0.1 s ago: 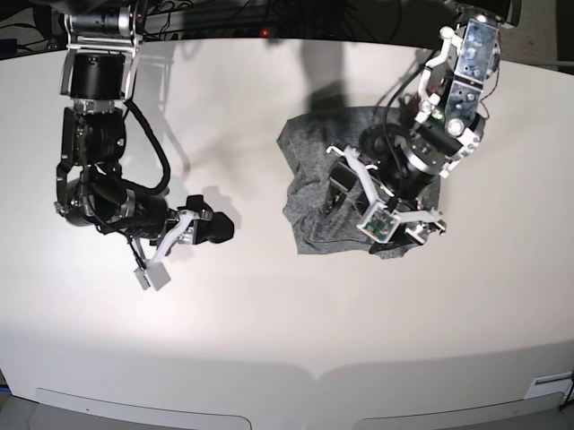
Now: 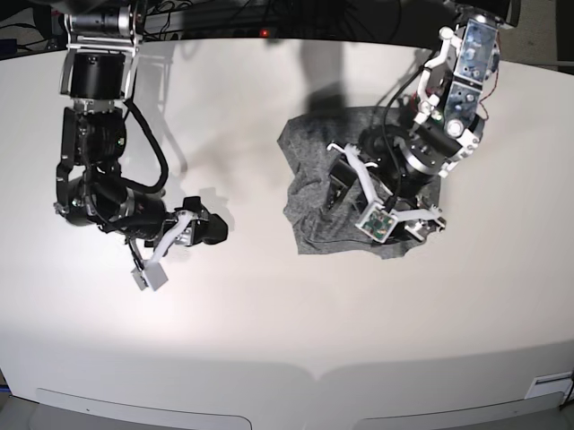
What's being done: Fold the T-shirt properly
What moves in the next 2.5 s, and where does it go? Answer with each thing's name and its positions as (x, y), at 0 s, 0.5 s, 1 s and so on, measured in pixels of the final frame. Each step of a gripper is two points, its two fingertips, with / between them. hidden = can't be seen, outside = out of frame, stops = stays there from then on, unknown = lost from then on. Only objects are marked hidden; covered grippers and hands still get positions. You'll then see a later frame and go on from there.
robot's left gripper: (367, 239)/(329, 210) (468, 281)/(422, 267) (516, 157)/(472, 139) (489, 31)/(448, 10) outside outside
robot's right gripper: (227, 244)/(208, 250) (192, 286)/(171, 294) (125, 177)/(104, 186) (134, 21)/(114, 30) outside outside

